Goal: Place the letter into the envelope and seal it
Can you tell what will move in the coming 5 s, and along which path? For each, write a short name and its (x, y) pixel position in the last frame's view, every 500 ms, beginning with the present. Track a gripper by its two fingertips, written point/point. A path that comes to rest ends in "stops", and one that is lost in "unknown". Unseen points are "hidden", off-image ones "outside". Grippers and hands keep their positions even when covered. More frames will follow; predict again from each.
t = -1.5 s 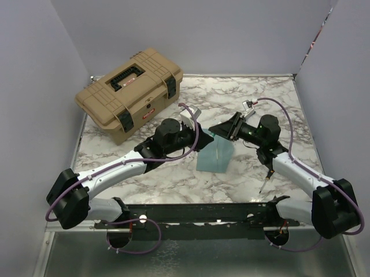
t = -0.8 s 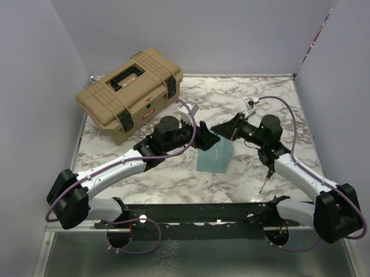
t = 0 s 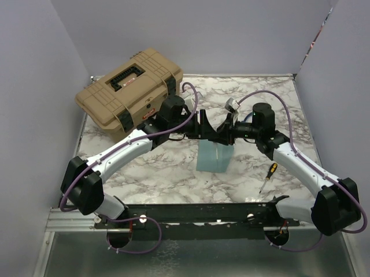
robot's left gripper: (211, 135)/(218, 135) (201, 132)/(209, 130) (202, 139)/(211, 137) (206, 141)/(211, 140) (208, 146)/(209, 146) (200, 144)/(201, 144) (193, 136)/(194, 136) (195, 136)/(195, 136) (195, 136)/(196, 135) (193, 142)/(198, 139) (195, 142)/(196, 141)
robot's right gripper: (208, 137)/(209, 135) (205, 142)/(206, 140) (205, 144)/(205, 142) (204, 148)/(205, 145) (203, 153)/(204, 150) (201, 148)/(207, 138) (200, 149)/(207, 145) (195, 146)/(202, 139) (197, 147)/(198, 147) (195, 144)/(196, 143) (195, 148)/(196, 143)

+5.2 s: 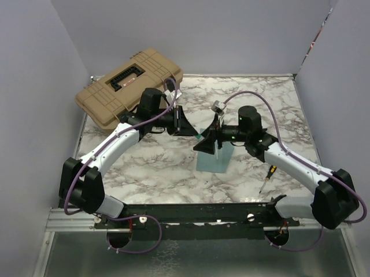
green glue stick: (198, 136) (202, 118) (201, 115) (199, 117) (189, 115) (184, 119) (194, 137) (197, 143) (199, 144) (202, 146) (203, 148)
robot's left gripper: (196, 134)/(197, 134) (200, 114)/(201, 113) (198, 115)/(199, 114) (196, 116)/(196, 115) (179, 112)/(179, 111) (181, 118)/(182, 117) (196, 141)/(198, 141) (196, 143)/(197, 143) (198, 141)/(200, 141) (201, 146)/(202, 147) (201, 147)/(202, 147)
robot's right gripper: (194, 147)/(198, 137) (202, 122)/(202, 123) (204, 114)/(203, 116) (202, 116)/(202, 116) (214, 115)/(214, 115) (227, 108)/(229, 109) (242, 136)/(244, 137) (241, 140)/(248, 143) (236, 131)/(248, 134) (207, 147)/(211, 139) (202, 155)/(203, 147)

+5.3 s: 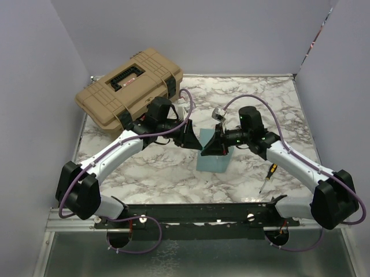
green glue stick: (202, 149) (201, 133) (201, 125) (201, 125) (202, 132) (202, 134) (201, 129) (202, 127) (200, 136) (198, 136) (196, 126)
robot's left gripper: (201, 147)/(202, 148) (197, 126)/(204, 130) (200, 117)/(205, 118) (205, 119)/(206, 120) (208, 127)/(209, 129) (207, 133)/(207, 134) (204, 125)/(205, 127) (207, 124)/(208, 126) (205, 134)/(205, 136) (204, 137)/(204, 139) (199, 118)/(200, 120)
robot's right gripper: (201, 152)/(201, 152) (199, 139)/(200, 139) (199, 129)/(199, 128) (198, 132)/(199, 128) (202, 130)/(206, 120) (201, 126)/(202, 125) (202, 116)/(202, 116) (202, 110)/(206, 112) (201, 133)/(204, 127) (201, 132)/(201, 132) (201, 112)/(201, 112)

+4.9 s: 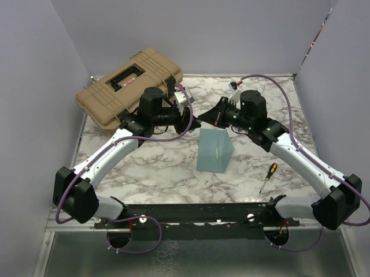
green glue stick: (195, 125) (197, 131) (196, 132) (194, 132) (194, 130) (195, 118) (194, 114) (194, 121) (195, 132) (195, 136) (196, 132)
robot's left gripper: (200, 122)/(200, 124) (202, 130)/(202, 131) (202, 144)/(202, 145) (201, 146)/(201, 147) (197, 124)/(198, 126) (193, 114)/(196, 117) (188, 115)/(195, 120) (195, 123)/(197, 125) (198, 137)/(199, 139) (198, 142)/(197, 144) (192, 127)/(194, 129)
robot's right gripper: (201, 116)/(202, 116) (197, 123)/(203, 116) (198, 141)/(198, 136) (200, 143)/(200, 142) (196, 119)/(196, 119) (196, 110)/(196, 110) (196, 109)/(197, 110) (191, 112)/(199, 115) (197, 136)/(198, 126) (198, 132)/(198, 132) (194, 117)/(194, 117)

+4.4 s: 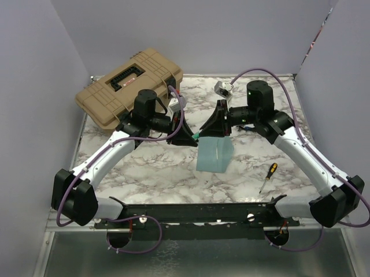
green glue stick: (195, 136) (196, 133) (196, 129) (197, 132) (196, 137) (195, 135) (195, 132) (194, 131) (195, 128) stops
robot's left gripper: (198, 141)/(198, 143) (194, 129)/(195, 131) (192, 125)/(193, 127) (201, 137)/(201, 138) (201, 143)/(200, 145) (200, 140)/(200, 142) (197, 136)/(197, 138) (196, 136)/(196, 138) (189, 123)/(198, 135) (191, 126)/(194, 131) (192, 129)/(194, 132)
robot's right gripper: (199, 133)/(199, 132) (194, 119)/(194, 119) (188, 113)/(194, 118) (194, 125)/(198, 121) (197, 135)/(198, 130) (196, 131)/(196, 130) (193, 124)/(196, 126) (194, 129)/(194, 129) (196, 124)/(197, 125) stops

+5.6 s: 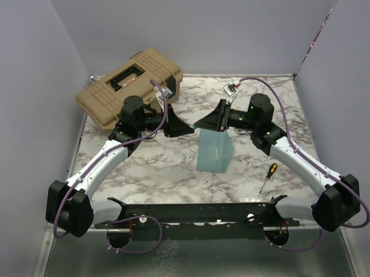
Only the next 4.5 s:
green glue stick: (194, 128) hidden hidden (213, 126) hidden hidden hidden hidden hidden hidden
robot's left gripper: (193, 129)/(194, 130) (196, 129)/(197, 130) (197, 130)/(198, 132) (191, 124)/(197, 134) (201, 135)/(204, 135) (210, 136)/(211, 136) (207, 142)/(207, 142) stops
robot's right gripper: (195, 124)/(197, 125) (194, 126)/(196, 127) (195, 128)/(196, 128) (200, 124)/(201, 124) (221, 136)/(223, 136) (218, 144)/(220, 144) (215, 148)/(218, 148) (213, 147)/(216, 147) (213, 142)/(216, 142) (211, 150)/(214, 150)

